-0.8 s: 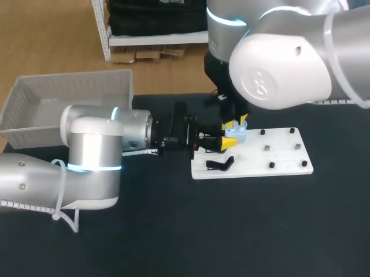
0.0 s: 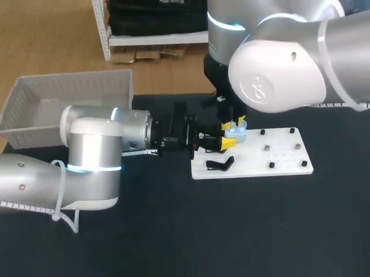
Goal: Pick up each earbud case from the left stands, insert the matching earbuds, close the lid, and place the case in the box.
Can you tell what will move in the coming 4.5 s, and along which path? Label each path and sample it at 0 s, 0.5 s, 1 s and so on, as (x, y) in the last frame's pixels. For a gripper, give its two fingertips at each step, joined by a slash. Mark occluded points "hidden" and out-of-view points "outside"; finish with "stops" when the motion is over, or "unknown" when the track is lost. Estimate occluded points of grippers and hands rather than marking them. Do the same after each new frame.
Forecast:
light blue earbud case: (236, 132) (236, 132) (236, 132) (236, 132) (236, 132) (236, 132) (236, 132) (236, 134) (226, 125) (164, 97)
robot's left gripper: (235, 134)/(236, 141) (235, 134)/(236, 141) (235, 134)/(236, 141) (235, 134)/(236, 141) (235, 134)/(236, 141) (235, 134)/(236, 141) (235, 134)/(236, 141) (235, 134)/(236, 141) (224, 124)/(225, 130) (164, 99)/(167, 105)
robot's right gripper: (230, 128)/(236, 125) (231, 128)/(236, 126) (230, 129)/(236, 126) (230, 131)/(236, 129) (221, 127)/(244, 120) (235, 103)/(271, 102) (243, 119)/(279, 118) (244, 126)/(280, 125) (254, 102)/(290, 105) (256, 105)/(292, 108)

